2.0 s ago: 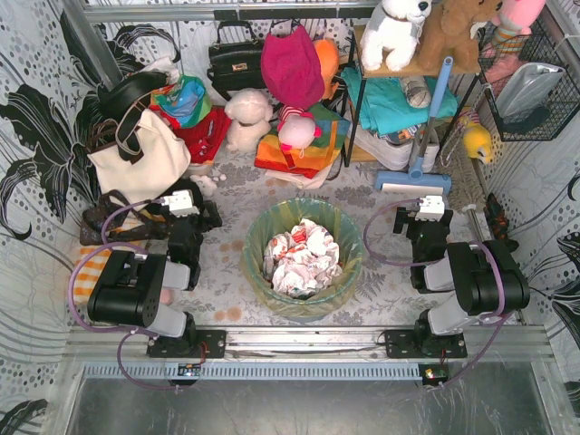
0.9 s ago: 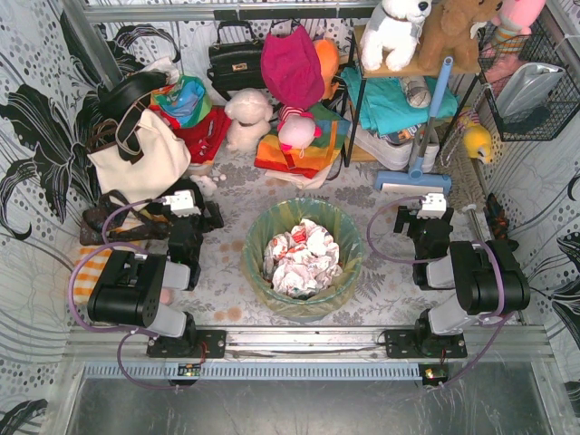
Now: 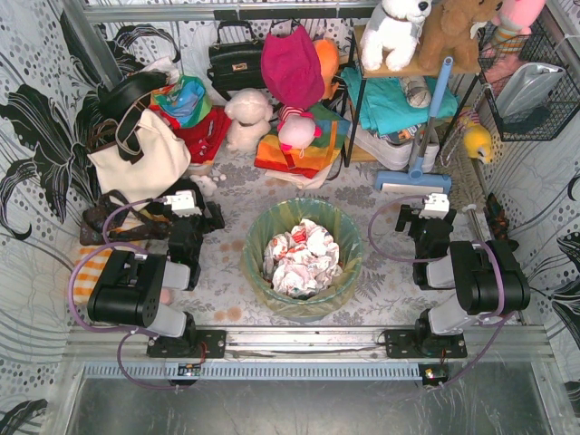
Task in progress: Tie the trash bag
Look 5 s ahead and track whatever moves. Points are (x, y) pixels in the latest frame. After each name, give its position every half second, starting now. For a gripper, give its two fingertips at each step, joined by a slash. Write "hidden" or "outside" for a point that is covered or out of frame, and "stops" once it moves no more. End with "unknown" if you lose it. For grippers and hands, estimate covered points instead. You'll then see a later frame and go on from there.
robot's left gripper: (187, 204)/(216, 201) (180, 194)/(210, 187) (183, 207)/(212, 194) (211, 249)/(239, 235) (215, 275)/(240, 258) (204, 253)/(228, 236) (210, 239)/(234, 227) (233, 235)/(260, 229) (235, 246)/(257, 242) (243, 247)/(250, 246) (247, 242)/(248, 242)
robot's right gripper: (405, 208)/(436, 211) (406, 191)/(437, 192) (394, 198)/(425, 201) (385, 226)/(410, 234) (379, 241)/(396, 250) (385, 221)/(399, 226) (389, 219)/(402, 223) (351, 226)/(367, 227) (353, 228)/(368, 228) (351, 236)/(358, 236) (351, 232)/(352, 232)

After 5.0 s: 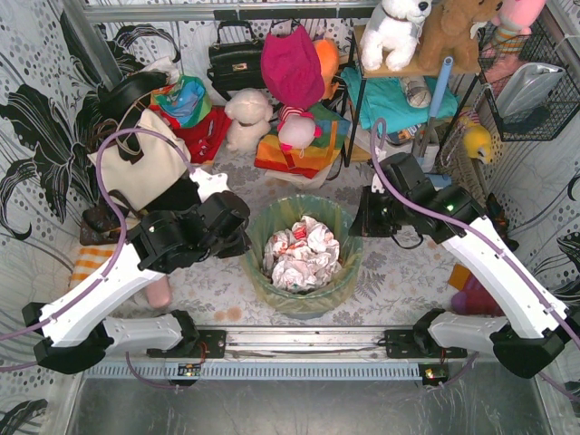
yellow translucent trash bag: (302, 255) (305, 241) (306, 230) stops
teal plastic bin: (303, 256) (305, 243) (306, 234) stops
crumpled red and white paper: (302, 256) (304, 241) (306, 231) stops
robot's left gripper: (247, 241)/(248, 241) (250, 226)/(251, 226) (246, 214)/(257, 213) (229, 212)/(255, 206) (198, 241)/(224, 231) (213, 268)/(236, 258) (231, 279)/(251, 271) (244, 276)/(261, 270) (254, 272)/(266, 267) (257, 266)/(268, 263) (261, 259)/(268, 258)
robot's right gripper: (351, 232)/(352, 232) (353, 217)/(353, 217) (352, 206)/(357, 206) (360, 187)/(378, 188) (391, 216)/(408, 218) (382, 247)/(397, 249) (371, 266)/(384, 269) (354, 272)/(364, 275) (348, 269)/(356, 271) stops

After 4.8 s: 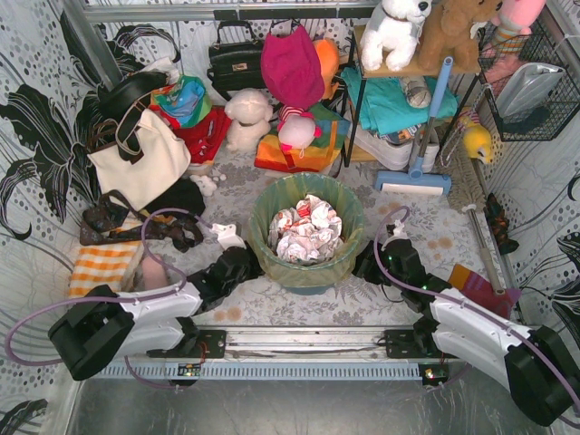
robot's left gripper: (260, 260)/(269, 258) (256, 256)/(267, 253) (252, 256)/(263, 254) (265, 254)/(265, 254) (264, 254)/(264, 254) (262, 251)/(262, 251) (258, 254)/(258, 254) stops
robot's right gripper: (346, 264)/(354, 267) (345, 265)/(353, 267) (345, 265)/(353, 267) (344, 267)/(351, 269) (337, 268)/(340, 270) (341, 265)/(341, 265) (346, 267)/(351, 272) (340, 268)/(343, 275) (339, 267)/(341, 274) (338, 267)/(338, 268) (342, 247)/(342, 247)

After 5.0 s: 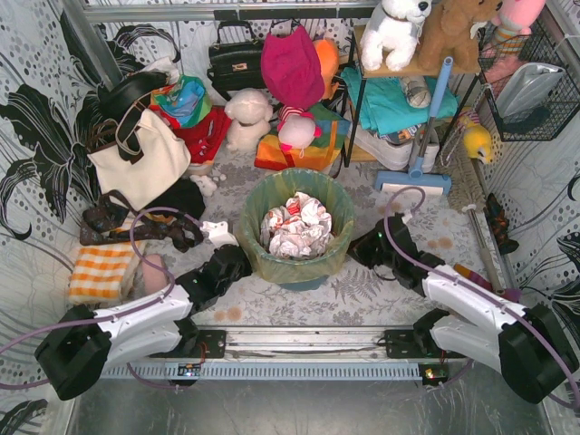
robot's left gripper: (256, 255)/(256, 255) (250, 256)/(250, 256) (242, 256)/(244, 255) (252, 268)/(262, 268) (251, 268)/(261, 267) (250, 260)/(260, 257) (259, 258)/(266, 256) (262, 254)/(262, 254) (260, 264)/(260, 264) stops
robot's right gripper: (343, 245)/(343, 245) (365, 245)/(365, 245) (364, 246)/(364, 246) (363, 247)/(363, 247) (362, 250)/(362, 250) (363, 253)/(363, 253) (361, 254)/(361, 254) (352, 260)/(357, 264) (344, 260)/(349, 272) (339, 253)/(339, 264) (345, 251)/(343, 262)

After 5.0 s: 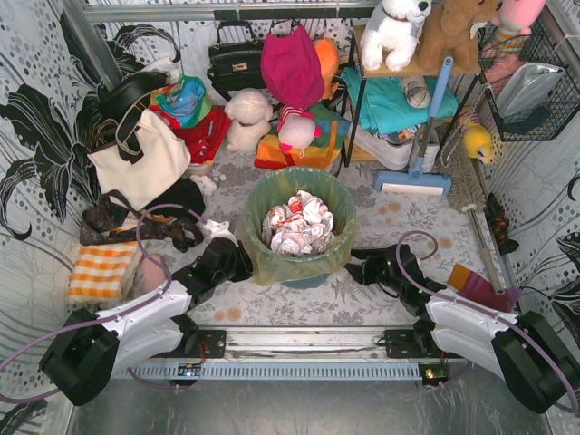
teal plastic bin: (299, 227) (297, 227) (296, 227) (296, 227) (296, 227) (296, 227) (297, 231) (298, 237) (293, 239) stops
crumpled red and white paper: (297, 225) (296, 225) (295, 225) (295, 225) (295, 225) (295, 227) (297, 232) (298, 239) (294, 240) stops
robot's left gripper: (259, 265)/(259, 265) (259, 266)/(259, 266) (259, 265)/(259, 265) (249, 264)/(249, 264) (236, 247)/(236, 247) (222, 232)/(222, 232) (232, 225)/(232, 225) (248, 227)/(248, 227) (276, 219)/(276, 219) (284, 201)/(284, 201) (283, 189)/(283, 189)
robot's right gripper: (345, 251)/(344, 262) (343, 254)/(342, 265) (337, 256)/(337, 257) (346, 254)/(346, 254) (354, 244)/(354, 244) (356, 220)/(356, 220) (362, 206)/(362, 206) (349, 204)/(349, 204) (320, 202)/(320, 202) (312, 192)/(312, 192) (328, 183)/(328, 183)

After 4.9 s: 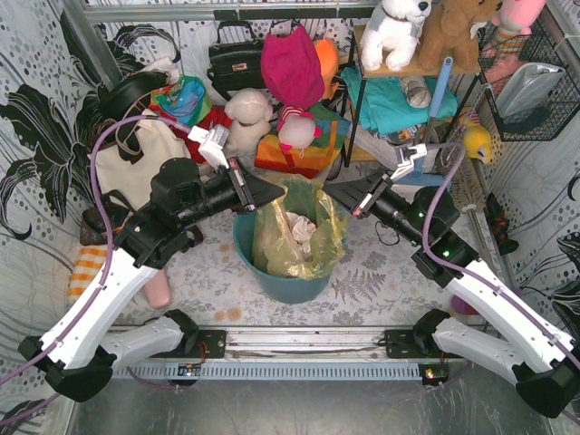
robot's left gripper: (283, 190)/(283, 190) (272, 180)/(272, 180) (272, 193)/(272, 193) (275, 203)/(275, 203) (275, 203)/(275, 203) (275, 205)/(275, 205) (275, 206)/(275, 206) stops
robot's right gripper: (323, 185)/(323, 185) (340, 175)/(340, 175) (356, 192)/(365, 196) (354, 228)/(365, 239) (338, 229)/(346, 240) (340, 238)/(340, 238) (360, 236)/(360, 236) (372, 234)/(372, 234) (348, 230)/(359, 242) (349, 241)/(349, 241) (363, 232)/(363, 232)

